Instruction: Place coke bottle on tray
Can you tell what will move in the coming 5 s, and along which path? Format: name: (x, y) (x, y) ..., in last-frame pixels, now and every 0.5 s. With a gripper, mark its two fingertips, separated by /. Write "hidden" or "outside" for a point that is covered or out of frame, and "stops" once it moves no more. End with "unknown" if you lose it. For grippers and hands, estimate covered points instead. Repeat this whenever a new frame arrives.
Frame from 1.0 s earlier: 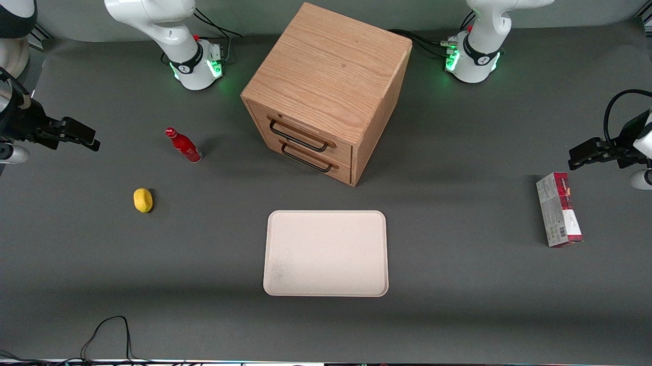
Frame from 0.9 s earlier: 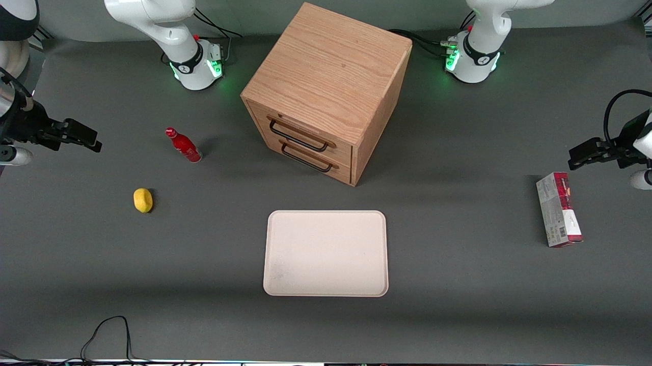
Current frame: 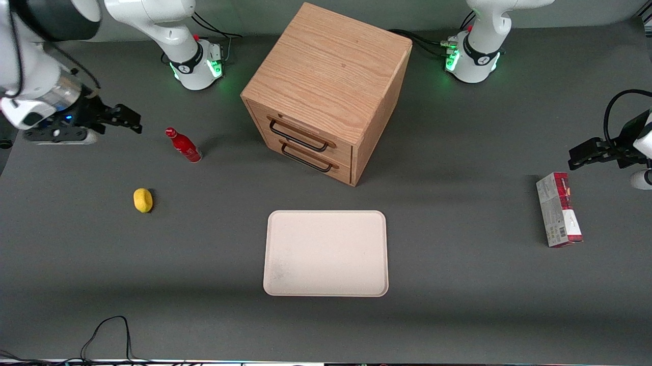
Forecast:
red coke bottle: (184, 145) (184, 145) (184, 145) (184, 145) (184, 145) (182, 146) (153, 155) (156, 176) (174, 203) (233, 225) (265, 261)
gripper: (106, 131)/(140, 131) (145, 127)/(174, 126) (159, 135)/(186, 134) (163, 138)/(189, 136) (173, 139)/(186, 138) (173, 142)/(183, 141) (140, 148)/(151, 148) (102, 170)/(116, 170) (148, 200)/(163, 199) (216, 219)/(230, 219) (252, 256)/(265, 256)

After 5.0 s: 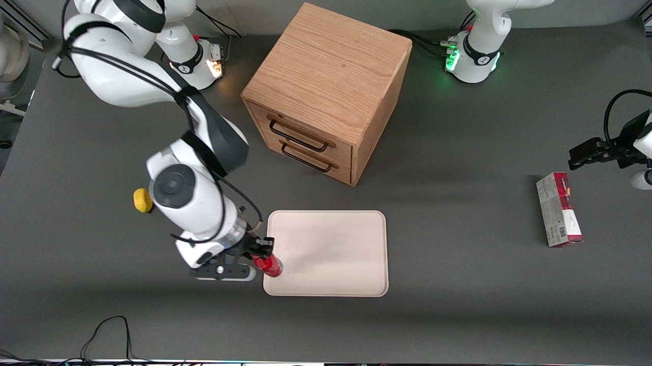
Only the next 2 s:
gripper: (255, 257)/(268, 257) (263, 265)/(275, 265) (261, 269)/(280, 269) (228, 257)/(262, 257) (127, 209)/(165, 208)

